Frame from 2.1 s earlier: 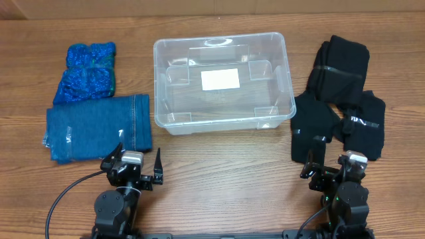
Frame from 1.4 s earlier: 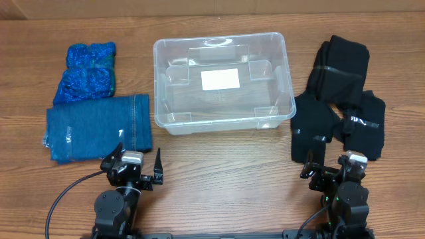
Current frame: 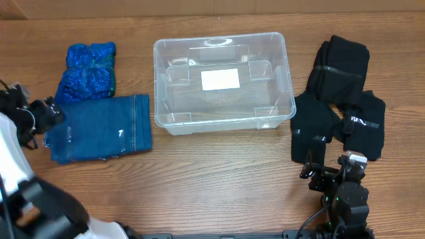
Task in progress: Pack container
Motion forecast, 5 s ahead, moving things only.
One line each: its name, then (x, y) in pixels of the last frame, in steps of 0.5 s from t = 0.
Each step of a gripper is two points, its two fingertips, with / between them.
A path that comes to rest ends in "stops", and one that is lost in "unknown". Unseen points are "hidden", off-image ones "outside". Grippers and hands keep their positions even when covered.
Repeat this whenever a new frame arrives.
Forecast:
folded blue jeans: (99, 127) (100, 127) (88, 95) (188, 54) (226, 85) stops
blue sequined garment: (87, 76) (87, 76) (87, 76) (87, 76) (87, 76) (90, 74) (101, 73) (159, 71) (212, 72) (199, 78) (193, 77)
left gripper: (52, 100)/(62, 116) (68, 112)/(76, 122) (52, 80)/(48, 90) (153, 25)/(154, 40) (138, 36)/(150, 54) (64, 56)/(75, 72) (91, 67)/(92, 76) (154, 58)/(149, 68) (212, 56)/(207, 69) (202, 63)/(194, 75) (199, 59)/(190, 71)

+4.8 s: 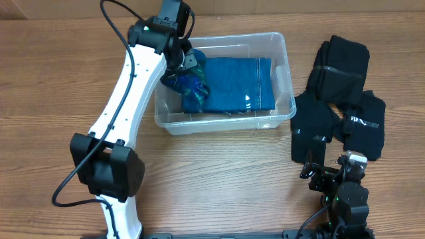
blue sequined garment: (188, 78) (200, 75) (193, 82) (192, 84) stops
small black folded garment: (313, 127) (313, 127) (313, 127) (313, 127) (313, 127) (313, 127) (313, 127) (311, 132) (281, 88) (251, 76) (240, 84)
left gripper: (195, 61)/(184, 73) (205, 56)/(198, 68) (200, 59)/(195, 73) (199, 50)/(197, 66) (134, 36)/(142, 67) (118, 34)/(127, 69) stops
right gripper: (310, 151)/(346, 158) (310, 151)/(346, 158) (310, 151)/(346, 158) (310, 151)/(346, 158) (298, 152)/(332, 148) (298, 144)/(311, 126) (309, 131)/(314, 115) (318, 129)/(320, 116) (292, 98)/(295, 85) (262, 83)/(265, 67) (329, 92)/(343, 76)

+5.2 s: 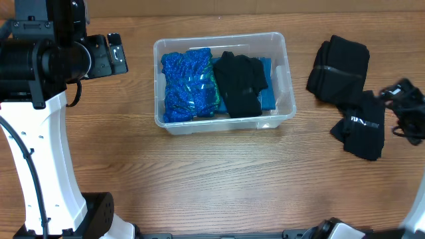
small black folded garment: (362, 125) (361, 125) (341, 110) (292, 88) (261, 80) (262, 83) stops
large black folded garment: (339, 72) (339, 72) (339, 72) (339, 72) (339, 72) (339, 72) (339, 72) (341, 75) (324, 76) (229, 58) (236, 78)
right gripper: (381, 97)/(402, 81) (376, 125)/(376, 111) (356, 118)/(356, 107) (303, 96)/(304, 82) (279, 82)/(277, 67) (277, 86)/(277, 71) (331, 73)/(344, 57) (365, 69)/(376, 54) (335, 77)/(335, 65) (238, 69)/(239, 53) (265, 94)/(269, 73)

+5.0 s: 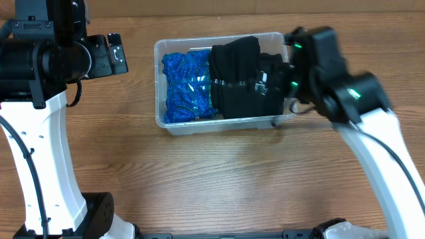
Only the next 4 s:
left gripper: (118, 35)/(127, 69) (118, 35)/(127, 69) (118, 35)/(127, 69) (118, 35)/(127, 69) (118, 35)/(127, 69) (121, 70)/(138, 96) (126, 118)/(154, 133) (129, 150)/(165, 157) (129, 150)/(165, 157)
right gripper: (260, 92)/(264, 72) (336, 133)/(340, 92) (323, 143)/(348, 137) (313, 146)/(348, 159) stops

